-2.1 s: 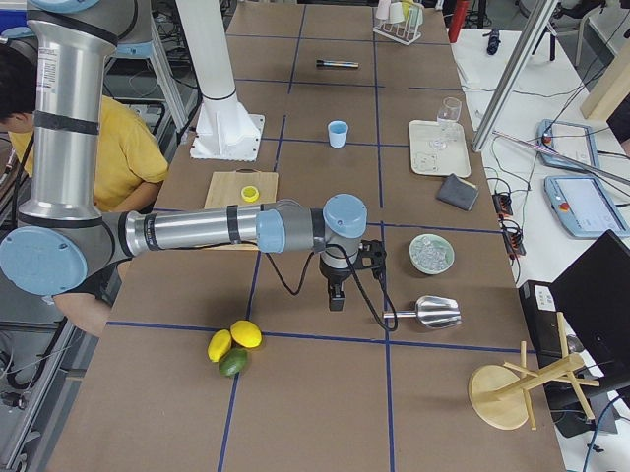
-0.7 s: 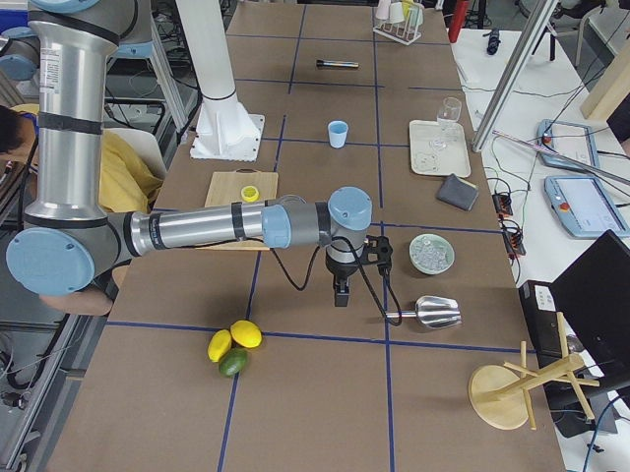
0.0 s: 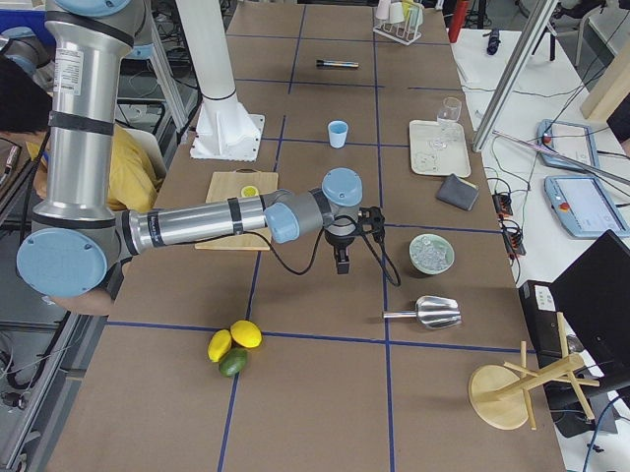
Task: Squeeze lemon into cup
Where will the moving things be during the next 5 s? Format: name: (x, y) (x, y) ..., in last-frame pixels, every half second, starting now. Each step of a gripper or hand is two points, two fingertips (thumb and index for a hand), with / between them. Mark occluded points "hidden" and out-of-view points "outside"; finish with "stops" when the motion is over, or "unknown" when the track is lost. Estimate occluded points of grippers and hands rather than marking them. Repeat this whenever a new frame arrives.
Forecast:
yellow lemon slice: (250, 192) (250, 192) (250, 192) (250, 192) (250, 192) (251, 193) (252, 193) (253, 193) (255, 191) (257, 187) (262, 181)
hand on the left: outside outside (79, 202)/(85, 207) (53, 187)/(46, 194) (36, 176)/(22, 185) (39, 178)/(27, 188) (49, 191)/(43, 201) (58, 205)/(59, 214) (75, 225)/(76, 234) (96, 249)/(94, 258) (114, 269)/(111, 278)
robot's right gripper: (337, 242)/(341, 270) (314, 203)/(318, 227) (282, 178)/(282, 199) (255, 172)/(254, 192) (249, 180)/(247, 199) (249, 182)/(247, 201) (251, 184)/(249, 202) (252, 186)/(251, 201) (255, 187)/(253, 200) (258, 183)/(256, 195) (260, 179)/(258, 191)

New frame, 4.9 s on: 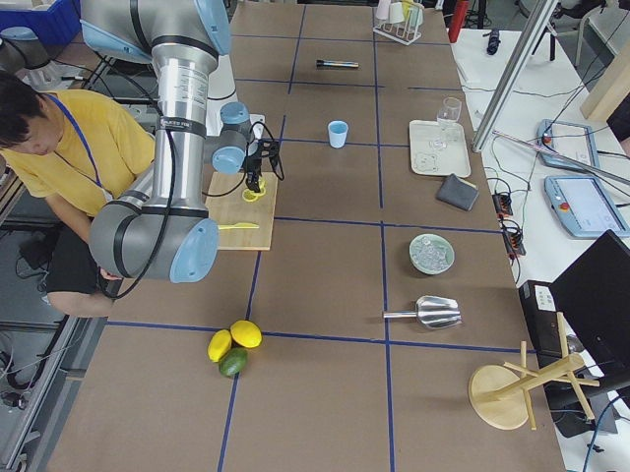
yellow lemon slice: (260, 184) (279, 163) (298, 142) (325, 123) (340, 114) (340, 119) hidden hidden hidden hidden hidden
hand on the left: (114, 269)/(110, 278) (115, 269)/(113, 278) (115, 269)/(115, 279) (113, 271)/(113, 282) (93, 254)/(90, 263) (52, 213)/(43, 215) (28, 184)/(16, 183) (21, 167)/(10, 165) (39, 186)/(33, 186) (76, 230)/(74, 235) (107, 268)/(110, 277)
hand on the right: outside outside (106, 260)/(114, 270) (104, 262)/(112, 273) (100, 263)/(108, 273) (93, 261)/(99, 269) (90, 260)/(96, 267) (90, 260)/(96, 267) (93, 260)/(100, 268) (98, 262)/(105, 270) (102, 263)/(109, 272)
robot's left gripper: outside outside outside outside outside outside outside (364, 5)/(361, 11) (356, 37)/(356, 45) (345, 53)/(346, 62) (344, 59)/(343, 69)
robot's right gripper: (259, 180)/(258, 192) (270, 165)/(268, 178) (298, 140)/(296, 152) (330, 115)/(326, 127) (343, 113)/(338, 124) (341, 117)/(336, 128) (340, 117)/(335, 130) (340, 116)/(334, 131) (342, 130)/(337, 149) (340, 143)/(336, 163) (340, 144)/(336, 164)

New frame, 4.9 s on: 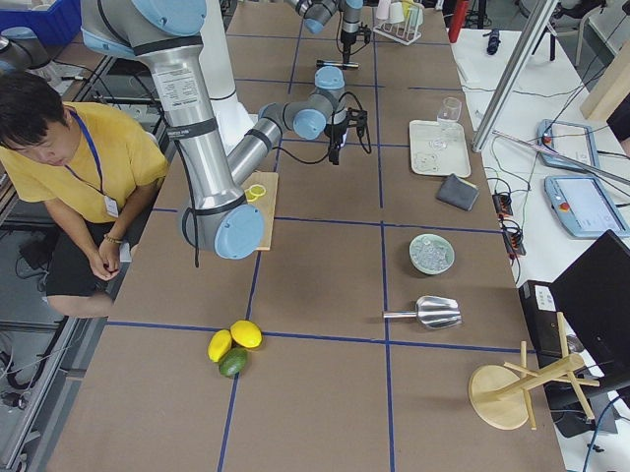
steel muddler with black tip: (338, 64) (340, 64) (343, 63) (346, 65) (350, 73) (353, 82) (354, 90) (355, 98) (351, 105) (348, 113) (347, 116)
robot's left gripper: (344, 58)/(343, 68) (344, 63)/(343, 70) (345, 65)/(344, 68) (355, 66)/(353, 68) (359, 73)/(355, 75) (361, 82)/(357, 84) (364, 87)/(361, 91) (362, 96)/(358, 100) (358, 103)/(354, 106) (356, 110)/(353, 114) (355, 113)/(351, 117)
robot's right gripper: (340, 144)/(336, 164) (339, 142)/(336, 162) (339, 142)/(336, 161) (339, 144)/(335, 164) (339, 151)/(335, 170) (346, 167)/(343, 187) stops

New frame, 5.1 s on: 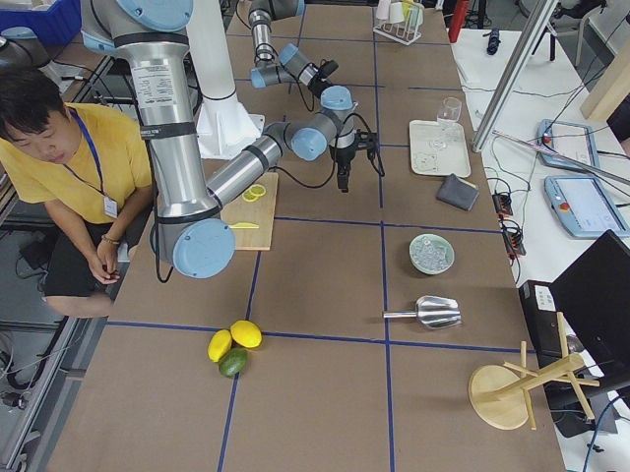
steel muddler with black tip: (346, 116) (350, 105) (354, 93) (359, 84) (366, 80) (367, 65) (360, 58) (351, 54) (345, 52) stops
hand on the left: (107, 270)/(111, 281) (107, 270)/(111, 281) (107, 270)/(111, 281) (107, 270)/(111, 281) (105, 270)/(109, 280) (95, 220)/(100, 228) (84, 207)/(90, 214) (72, 206)/(80, 213) (69, 205)/(77, 213) (81, 206)/(90, 214) (79, 189)/(86, 196)
hand on the right: (101, 263)/(109, 272) (101, 263)/(109, 272) (101, 263)/(109, 272) (101, 263)/(108, 273) (101, 263)/(108, 274) (94, 265)/(99, 274) (92, 265)/(96, 272) (92, 263)/(96, 271) (91, 240)/(93, 247) (88, 170)/(81, 175) (84, 142)/(76, 148)
robot's left gripper: (354, 113)/(351, 117) (353, 112)/(350, 116) (358, 94)/(354, 98) (368, 78)/(363, 82) (376, 74)/(372, 78) (378, 63)/(374, 67) (364, 50)/(362, 53) (351, 48)/(350, 52) (353, 53)/(352, 56) stops

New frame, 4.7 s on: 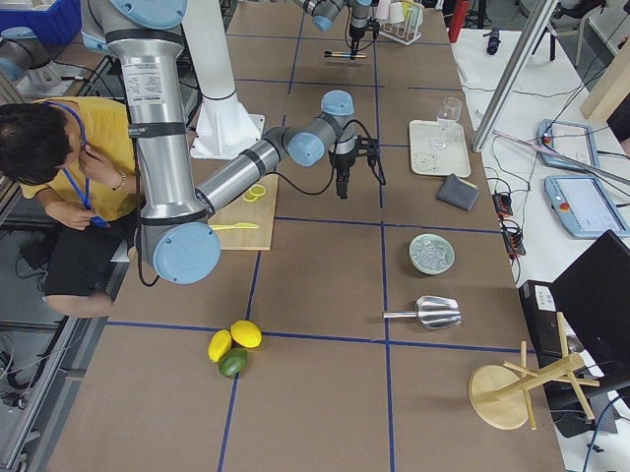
hand on the left: (85, 206)/(94, 214) (76, 180)/(82, 188) (71, 163)/(74, 171) outside outside outside outside outside outside outside outside
hand on the right: (87, 147)/(78, 151) (82, 140)/(75, 146) (80, 128)/(73, 134) (81, 110)/(72, 112) outside outside outside outside outside outside outside
robot's left gripper: (352, 55)/(351, 59) (351, 56)/(351, 60) (351, 54)/(351, 61) (354, 47)/(353, 58) (364, 19)/(361, 27) outside/(357, 1) outside stops
robot's right gripper: (346, 177)/(344, 198) (346, 177)/(344, 198) (346, 176)/(344, 197) (347, 177)/(345, 198) (352, 198)/(353, 222) (360, 249)/(365, 278) (351, 294)/(359, 328) (344, 301)/(352, 336) (339, 305)/(346, 340) stops

